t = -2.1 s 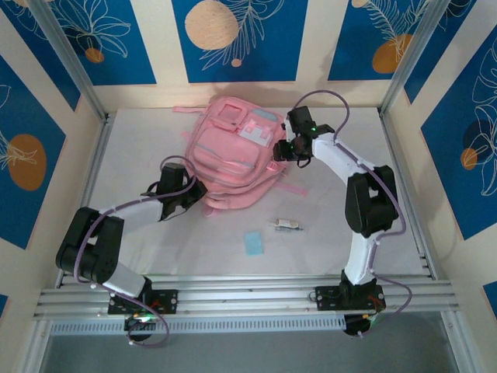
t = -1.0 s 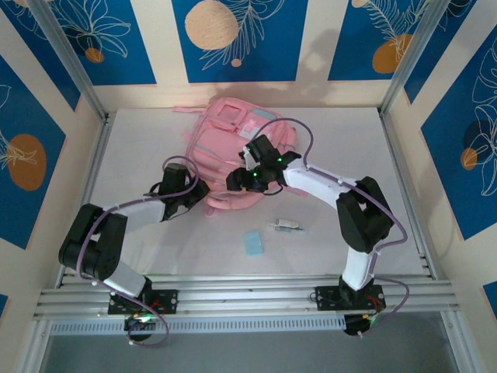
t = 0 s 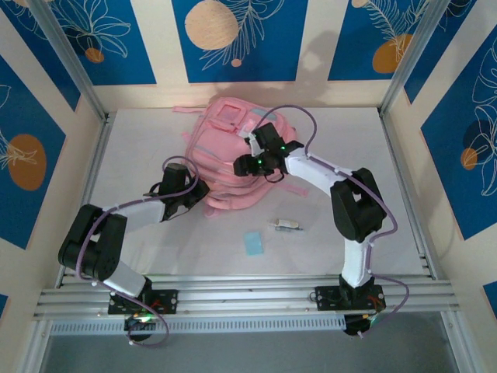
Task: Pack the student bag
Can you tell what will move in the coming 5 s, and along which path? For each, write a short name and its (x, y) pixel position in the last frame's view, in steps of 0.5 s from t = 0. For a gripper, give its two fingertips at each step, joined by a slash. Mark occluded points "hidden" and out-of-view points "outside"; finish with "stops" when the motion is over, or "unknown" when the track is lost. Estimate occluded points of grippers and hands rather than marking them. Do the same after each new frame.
pink backpack: (238, 153) (238, 153) (238, 153) (238, 153) (238, 152) (238, 151) (238, 151) (238, 151) (238, 150) (232, 150) (227, 154)
robot's left gripper: (209, 188)/(209, 188) (207, 190)/(209, 188) (212, 177)/(222, 178) (228, 175)/(239, 179) (233, 177)/(243, 182) (237, 177)/(241, 179) (244, 180)/(244, 180) (237, 181)/(237, 181) (221, 179)/(221, 179) (223, 177)/(223, 177) (240, 182)/(240, 182)
robot's right gripper: (236, 171)/(250, 170) (233, 178)/(246, 178) (258, 152)/(268, 156) (252, 157)/(252, 157) (251, 156)/(251, 156) (252, 155)/(252, 155) (252, 154)/(252, 154) (254, 153)/(254, 154) (254, 154)/(254, 154) (257, 143)/(257, 143) (258, 143)/(270, 150)

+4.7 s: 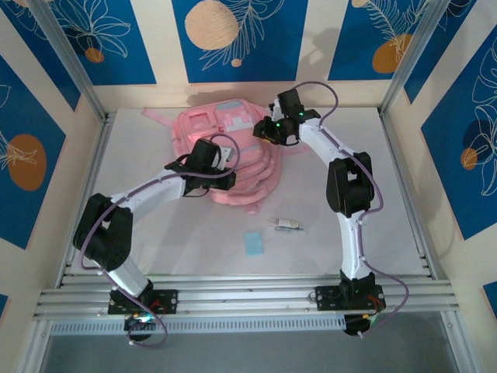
robot's left gripper: (235, 180)/(235, 180) (240, 183)/(240, 183) (236, 187)/(236, 187) (214, 188)/(214, 188) (199, 191)/(199, 191) (212, 182)/(220, 183) (213, 183)/(221, 185) (217, 185)/(217, 185) (200, 179)/(200, 179) (197, 166)/(197, 166) (219, 176)/(219, 176)
robot's right gripper: (255, 135)/(261, 138) (259, 151)/(270, 159) (256, 158)/(256, 158) (258, 157)/(258, 157) (259, 153)/(259, 153) (258, 153)/(259, 153) (258, 153)/(258, 153) (258, 153)/(259, 153) (259, 153)/(259, 154) (257, 151)/(258, 151) (272, 142)/(272, 142)

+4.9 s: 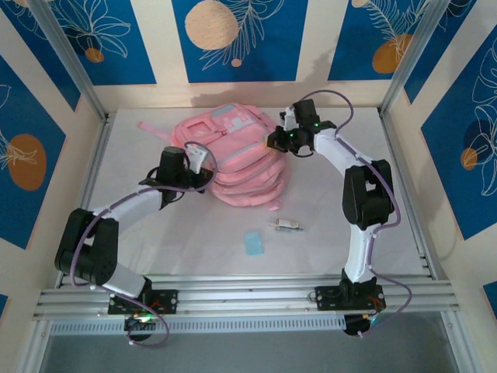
light blue card: (253, 243) (253, 243) (253, 243) (253, 243) (253, 243) (253, 243) (255, 243) (263, 230) (281, 198) (312, 179) (313, 179)
robot's left gripper: (212, 173)/(212, 173) (212, 171)/(212, 171) (189, 170)/(206, 172) (188, 177)/(213, 175) (186, 185)/(210, 181) (186, 185)/(208, 181) (186, 185)/(208, 181) (187, 186)/(209, 181) (204, 174)/(224, 175) (240, 161)/(257, 171) (245, 161)/(248, 164)
robot's right gripper: (268, 144)/(269, 144) (271, 142)/(271, 143) (271, 137)/(280, 140) (241, 179)/(266, 179) (238, 242)/(264, 237) (243, 248)/(264, 243) (248, 246)/(264, 244) (251, 245)/(263, 243) (274, 199)/(285, 200) (308, 178)/(317, 182) (309, 177)/(316, 180)

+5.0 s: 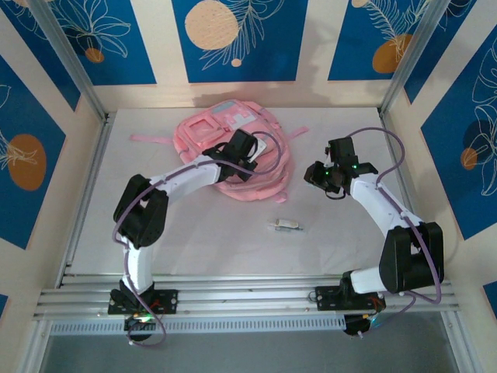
light blue card: (313, 179) (299, 174) (297, 171) (297, 171) (297, 171) (297, 171) (294, 168) (279, 158) (269, 156) (258, 155) (252, 154)
robot's left gripper: (246, 162)/(248, 164) (246, 162)/(246, 162) (246, 161)/(247, 161) (250, 155)/(261, 160) (253, 158)/(258, 161) (255, 158)/(255, 158) (247, 144)/(247, 144) (240, 138)/(240, 138) (243, 139)/(243, 139) stops
robot's right gripper: (309, 177)/(316, 180) (294, 173)/(301, 176) (292, 170)/(299, 172) (293, 170)/(300, 172) (293, 170)/(300, 173) (293, 171)/(300, 173) (292, 171)/(299, 174) (268, 157)/(275, 159) (247, 146)/(261, 153) (251, 151)/(261, 156) (248, 152)/(256, 156)

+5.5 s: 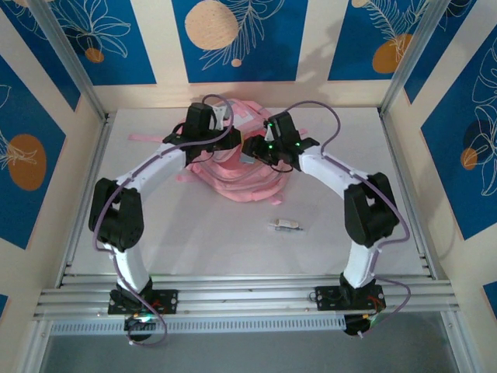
clear stationery packet: (287, 225) (287, 225) (287, 225) (287, 225) (287, 225) (287, 225) (287, 226) (287, 226) (277, 198) (261, 156) (242, 153)
robot's right gripper: (243, 150)/(253, 154) (249, 154)/(252, 155) (239, 144)/(241, 145) (254, 159)/(269, 164) (268, 234)/(293, 242) (272, 223)/(297, 233) (266, 208)/(292, 214) (280, 222)/(293, 223) (275, 186)/(286, 188) (258, 146)/(266, 151) (240, 143)/(254, 154)

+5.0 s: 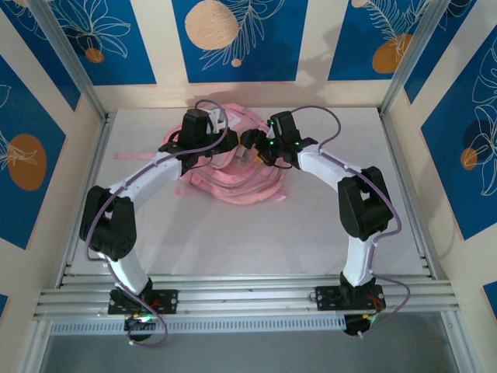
pink backpack: (226, 153) (226, 155) (226, 155) (226, 155) (226, 155) (226, 155) (227, 154) (232, 159) (235, 160) stops
robot's left gripper: (240, 138)/(240, 138) (241, 140)/(241, 140) (238, 142)/(245, 140) (211, 150)/(220, 148) (204, 158)/(212, 157) (203, 160)/(213, 159) (212, 162)/(213, 162) (225, 169)/(225, 169) (227, 168)/(227, 168) stops
robot's right gripper: (240, 143)/(254, 154) (237, 145)/(241, 149) (250, 152)/(258, 158) (251, 180)/(264, 186) (250, 185)/(262, 191) (249, 184)/(262, 189) (253, 182)/(263, 186) (269, 170)/(284, 174) (230, 185)/(256, 187) (234, 187)/(257, 189) (245, 186)/(263, 188)

